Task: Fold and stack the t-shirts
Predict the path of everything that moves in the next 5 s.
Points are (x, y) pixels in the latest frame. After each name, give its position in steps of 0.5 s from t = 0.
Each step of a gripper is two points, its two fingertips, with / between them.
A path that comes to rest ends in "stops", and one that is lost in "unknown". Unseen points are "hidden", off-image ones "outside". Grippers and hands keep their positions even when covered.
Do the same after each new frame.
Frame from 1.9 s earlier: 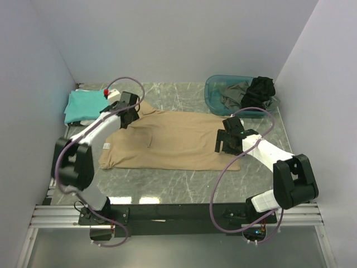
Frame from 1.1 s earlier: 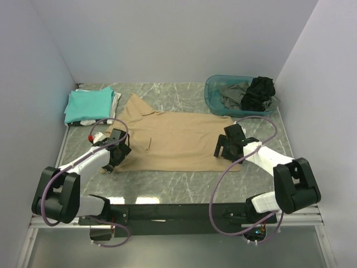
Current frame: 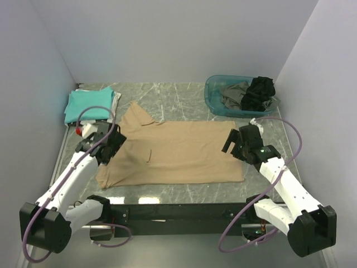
robot's left gripper: (109, 157)/(121, 140) (124, 111)/(138, 100) (125, 103)/(136, 97) (127, 106)/(135, 102) (131, 106)/(131, 106) (129, 103)/(129, 103) (124, 113)/(124, 113) (124, 118)/(124, 118) stops
robot's right gripper: (224, 148)/(241, 156) (224, 139)/(241, 146) (224, 141)/(241, 147) (225, 141)/(242, 148) (225, 141)/(243, 148) (225, 130)/(242, 136) (222, 119)/(237, 124) (220, 122)/(235, 126) (223, 126)/(237, 129) (213, 118)/(226, 124) (213, 119)/(225, 124)

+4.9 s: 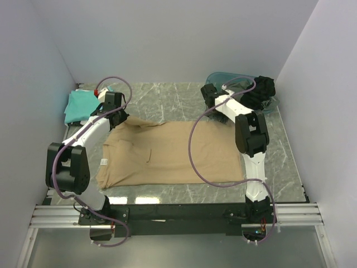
tan t-shirt: (170, 152) (170, 152) (170, 153) (170, 153) (170, 153) (170, 154) (171, 156) (171, 159) (171, 162) stops
robot's left gripper: (123, 118)/(123, 118) (122, 117)/(122, 117) (121, 118)/(121, 118) (121, 119)/(121, 119) (121, 118)/(121, 118) (120, 119)/(120, 119) (118, 131)/(118, 131) (114, 148)/(114, 148) (114, 164)/(114, 164) (108, 175)/(119, 157) (121, 158)/(134, 144)
robot's right gripper: (213, 118)/(225, 123) (216, 123)/(224, 127) (220, 123)/(224, 124) (220, 121)/(225, 123) (218, 123)/(220, 124) (220, 124)/(220, 124) (221, 123)/(221, 123) (224, 128)/(224, 128) (226, 139)/(226, 139) (225, 150)/(238, 154) (209, 142)/(224, 147)

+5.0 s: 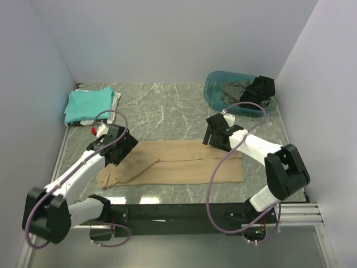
tan t-shirt: (171, 162) (173, 158) (184, 151) (183, 139) (183, 137) (183, 137) (183, 137) (183, 137) (183, 137) (183, 137) (182, 143)
robot's left gripper: (122, 158)/(135, 144) (132, 151)/(146, 140) (168, 108)/(182, 100) (178, 97)/(189, 89) (182, 93)/(194, 86) (173, 85)/(189, 81) (160, 175)/(177, 172) (159, 187)/(169, 184) (162, 189)/(166, 188) (164, 188)/(164, 188) (161, 196)/(162, 196)
robot's right gripper: (208, 143)/(223, 148) (205, 149)/(219, 154) (191, 176)/(206, 176) (172, 195)/(186, 190) (172, 176)/(187, 172) (199, 165)/(216, 166) (201, 181)/(218, 181) (201, 186)/(213, 187) (204, 188)/(207, 189) (207, 189)/(207, 189) (204, 198)/(204, 198)

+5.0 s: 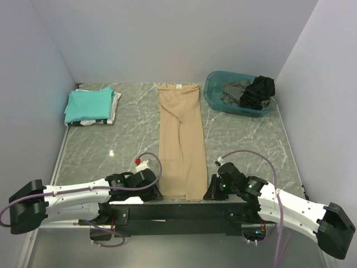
tan t-shirt: (182, 143) (181, 135) (181, 125) (181, 121) (181, 120) (181, 120) (181, 120) (181, 120) (178, 132) (177, 151) (178, 147)
robot's left gripper: (161, 196)/(162, 196) (163, 174)/(163, 174) (161, 143)/(161, 143) (161, 127)/(161, 127) (162, 127)/(164, 125) (152, 130)/(167, 123) (154, 152)/(166, 147) (161, 154)/(161, 153) (156, 165)/(156, 165) (150, 186)/(151, 186) (149, 164)/(149, 164)
robot's right gripper: (204, 198)/(204, 198) (202, 170)/(202, 170) (200, 141)/(200, 141) (197, 126)/(197, 126) (196, 123)/(198, 123) (195, 126)/(207, 130) (198, 150)/(210, 154) (203, 153)/(205, 154) (199, 169)/(199, 169) (200, 195)/(200, 195) (205, 166)/(205, 166)

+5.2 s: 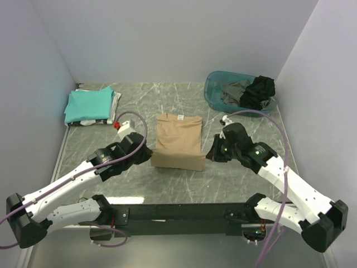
tan t-shirt: (178, 142) (178, 139) (177, 137) (177, 136) (177, 136) (177, 136) (177, 136) (177, 136) (170, 133) (141, 121) (119, 111)
robot's left gripper: (151, 151)/(151, 151) (151, 124)/(151, 124) (155, 115)/(155, 115) (157, 112)/(157, 112) (151, 114)/(167, 108) (149, 126)/(165, 121) (151, 137)/(166, 133) (159, 135)/(167, 134) (156, 130)/(157, 130) (124, 112)/(125, 113) (103, 95)/(104, 96)
robot's right gripper: (207, 156)/(207, 156) (207, 132)/(207, 132) (206, 124)/(206, 124) (204, 120)/(204, 120) (200, 114)/(211, 119) (207, 121)/(219, 125) (213, 129)/(226, 133) (219, 133)/(233, 136) (222, 135)/(236, 138) (222, 136)/(236, 139) (224, 136)/(239, 140)

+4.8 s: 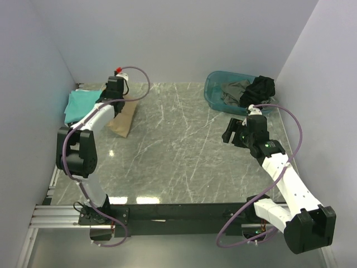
tan t-shirt: (121, 113) (115, 107) (111, 100) (106, 98) (101, 100) (97, 103) (91, 102) stops
robot's left gripper: (106, 99)/(107, 99) (102, 90)/(103, 91) (101, 80)/(101, 81) (94, 79)/(95, 79) (88, 88)/(89, 88) (81, 93)/(81, 93) (76, 95)/(77, 95) (61, 90)/(80, 89) (59, 72)/(79, 64) (121, 129)/(139, 122) (121, 141)/(137, 132)
robot's right gripper: (223, 136)/(238, 139) (224, 135)/(240, 140) (225, 135)/(240, 140) (226, 135)/(242, 139) (228, 135)/(243, 140) (230, 136)/(245, 141) (230, 136)/(246, 141) (230, 137)/(246, 142) (231, 134)/(247, 139) (232, 131)/(248, 137) (230, 128)/(247, 134)

